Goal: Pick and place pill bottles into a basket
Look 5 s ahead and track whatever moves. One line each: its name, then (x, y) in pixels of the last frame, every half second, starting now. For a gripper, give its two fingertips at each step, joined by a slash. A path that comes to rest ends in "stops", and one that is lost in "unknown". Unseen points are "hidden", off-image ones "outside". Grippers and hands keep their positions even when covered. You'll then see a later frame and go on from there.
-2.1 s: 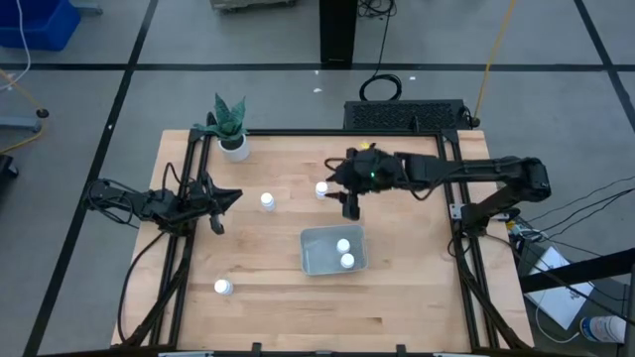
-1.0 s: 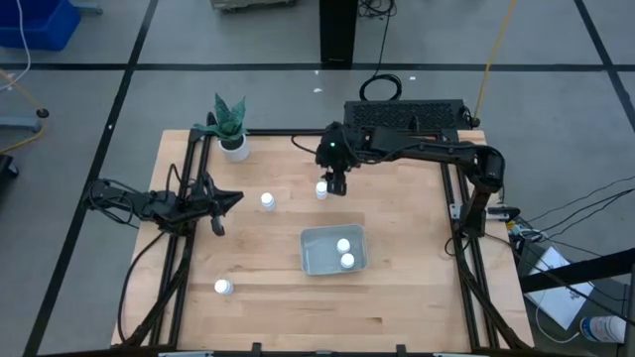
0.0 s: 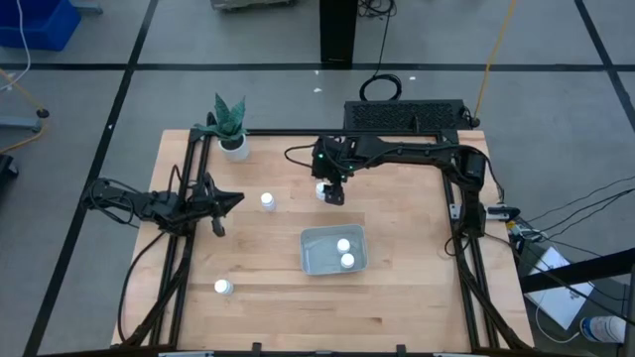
white pill bottle: (321, 190) (321, 190) (321, 190) (321, 190) (320, 189) (314, 182) (314, 196) (320, 224) (322, 240) (326, 248) (326, 251)
robot's right gripper: (324, 192)/(325, 179) (322, 195)/(323, 182) (324, 197)/(325, 185) (321, 197)/(322, 185) (320, 193)/(321, 186) (312, 186)/(312, 178) (317, 201)/(316, 191) (322, 228)/(321, 218) (324, 243)/(324, 234) (326, 250)/(326, 241) (327, 250)/(327, 241)

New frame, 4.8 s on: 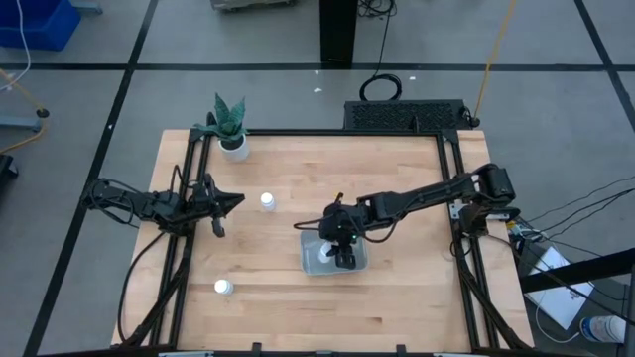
white pill bottle: (326, 252) (326, 249) (325, 247) (325, 243) stops
robot's left gripper: (244, 195)/(244, 197) (244, 195)/(244, 197) (244, 194)/(244, 197) (244, 194)/(244, 197) (244, 194)/(244, 197) (244, 195)/(244, 197) (244, 195)/(244, 197) (244, 195)/(244, 197) (244, 195)/(244, 197) (239, 185)/(240, 188) (248, 168)/(249, 170)
robot's right gripper: (327, 253)/(326, 244) (328, 246)/(327, 238) (326, 248)/(325, 239) (327, 246)/(326, 238) (328, 239)/(327, 231) (326, 240)/(325, 232) (324, 241)/(323, 231) (324, 243)/(323, 232) (321, 242)/(319, 230) (313, 216)/(312, 202) (320, 192)/(320, 177)

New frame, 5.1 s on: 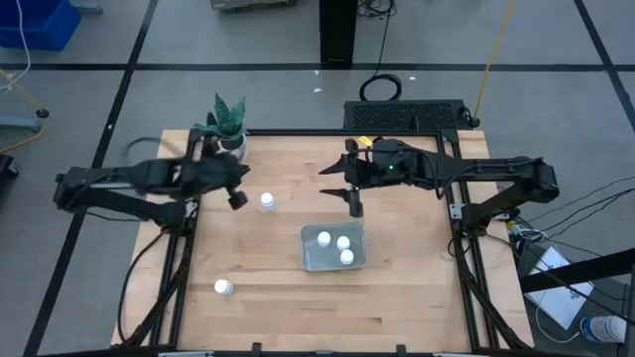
white pill bottle: (268, 202) (268, 202) (268, 202) hidden hidden hidden hidden hidden hidden (288, 195) (291, 208)
robot's left gripper: (249, 165)/(250, 167) (251, 165)/(255, 174) (251, 175)/(259, 191) (261, 183)/(268, 198) (262, 188)/(269, 203) (265, 190)/(271, 204) (266, 190)/(272, 205) (265, 194)/(270, 208) (268, 195)/(271, 204) (280, 189)/(282, 199) (291, 195)/(292, 206)
robot's right gripper: (320, 190)/(320, 175) (327, 188)/(326, 171) (332, 187)/(331, 171) (332, 187)/(331, 171) (332, 188)/(331, 171) (332, 188)/(331, 171) (332, 188)/(331, 171) (332, 188)/(331, 171) (332, 188)/(332, 172) (335, 178)/(336, 162) (343, 155)/(348, 139)

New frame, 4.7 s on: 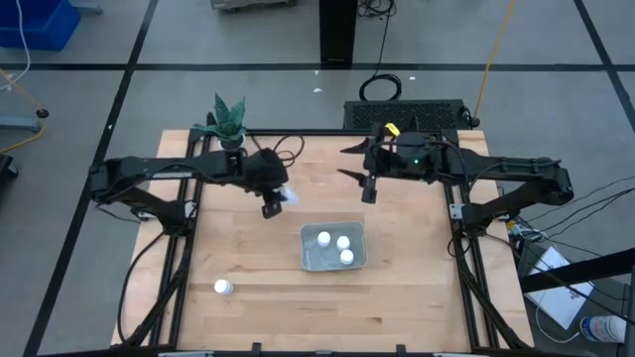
white pill bottle: (288, 195) (293, 216) (298, 233) (303, 242) (305, 244) (307, 246) (308, 247) (306, 247) stops
robot's left gripper: (284, 188)/(286, 197) (292, 207)/(292, 218) (295, 223)/(295, 234) (303, 233)/(301, 244) (304, 236)/(302, 247) (307, 235)/(304, 246) (309, 238)/(306, 249) (304, 240)/(302, 250) stops
robot's right gripper: (338, 169)/(341, 153) (344, 153)/(349, 138) stops

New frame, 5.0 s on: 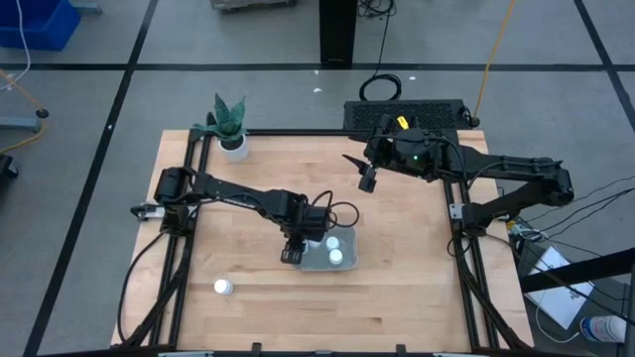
robot's left gripper: (303, 238)/(301, 248) (304, 234)/(300, 255) (304, 229)/(300, 250) (258, 234)/(258, 254) (231, 264)/(236, 284) (219, 280)/(225, 298) (213, 279)/(219, 294) (222, 282)/(227, 297) (223, 280)/(228, 294) (220, 275)/(226, 293) (217, 276)/(224, 293)

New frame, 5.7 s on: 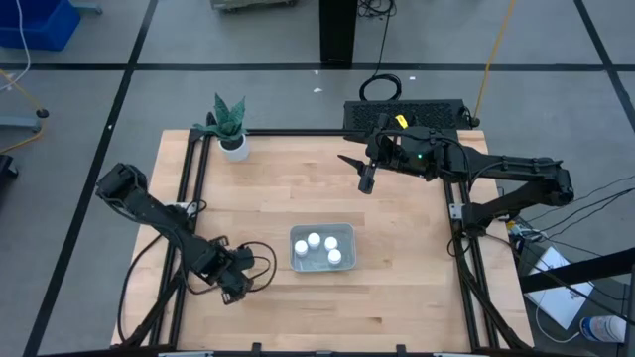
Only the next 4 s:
white pill bottle: hidden hidden hidden (298, 234) (304, 243) (309, 250) (312, 253) stops
robot's left gripper: (233, 267)/(236, 277) (271, 238)/(272, 250) (287, 226)/(287, 237) (300, 227)/(298, 238) (303, 237)/(301, 248) (306, 240)/(303, 251) (307, 243)/(304, 253) (310, 244)/(307, 255) (312, 245)/(309, 255)

